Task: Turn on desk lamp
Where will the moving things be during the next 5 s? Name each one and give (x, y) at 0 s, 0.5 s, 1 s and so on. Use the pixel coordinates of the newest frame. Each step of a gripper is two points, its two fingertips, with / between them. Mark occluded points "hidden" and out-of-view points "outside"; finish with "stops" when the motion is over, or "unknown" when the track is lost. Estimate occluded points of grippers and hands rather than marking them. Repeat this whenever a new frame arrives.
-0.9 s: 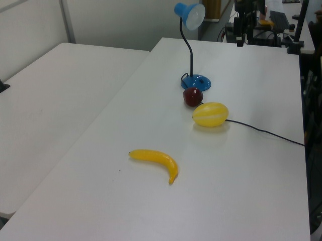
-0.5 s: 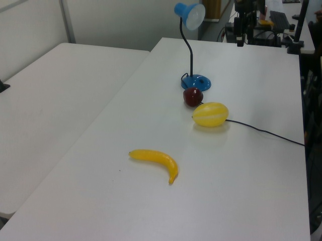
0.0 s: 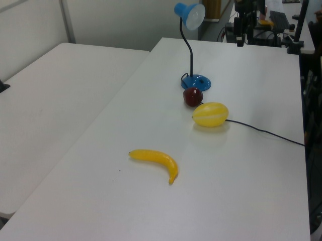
gripper: (250, 40)/(241, 46) (250, 40)/(241, 46) (250, 40)/(241, 46) (248, 40)/(239, 47) (242, 41)/(233, 47) (235, 44)/(224, 50) (230, 46)/(217, 52) (220, 51)/(211, 55) (205, 61)/(205, 61) (206, 69)/(206, 69) (204, 74)/(204, 74)

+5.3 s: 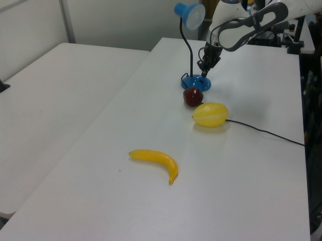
gripper: (204, 76)/(204, 76) (203, 79)/(203, 79) (200, 78)/(200, 78) (199, 78)/(199, 78) (199, 77)/(199, 77) (200, 79)/(200, 79) (200, 79)/(200, 79) (200, 80)/(200, 80) (199, 80)/(199, 80) (203, 77)/(201, 78) (224, 57)/(217, 61)

